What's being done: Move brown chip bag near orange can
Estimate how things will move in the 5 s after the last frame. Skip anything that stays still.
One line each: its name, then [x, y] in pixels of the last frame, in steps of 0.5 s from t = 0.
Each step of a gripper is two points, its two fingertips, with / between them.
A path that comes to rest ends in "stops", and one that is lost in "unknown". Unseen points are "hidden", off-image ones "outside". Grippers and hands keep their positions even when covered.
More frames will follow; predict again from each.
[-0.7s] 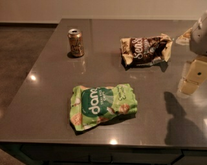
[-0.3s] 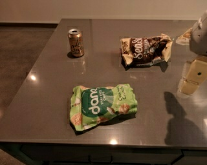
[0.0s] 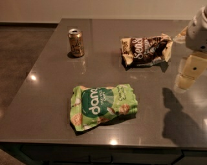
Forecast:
brown chip bag: [146, 51] [146, 51] [146, 51] [146, 51] [146, 51] [145, 52] [140, 52] [132, 51] [120, 49] [113, 50] [112, 52]
robot gripper: [179, 91]/[174, 40] [168, 79]/[165, 37] [160, 70]/[158, 37] [154, 64]/[154, 38] [150, 62]/[151, 42] [146, 60]/[148, 45] [139, 56]/[141, 46] [129, 52]/[131, 46] [118, 48]/[120, 42] [112, 49]/[113, 41] [110, 55]/[111, 40]

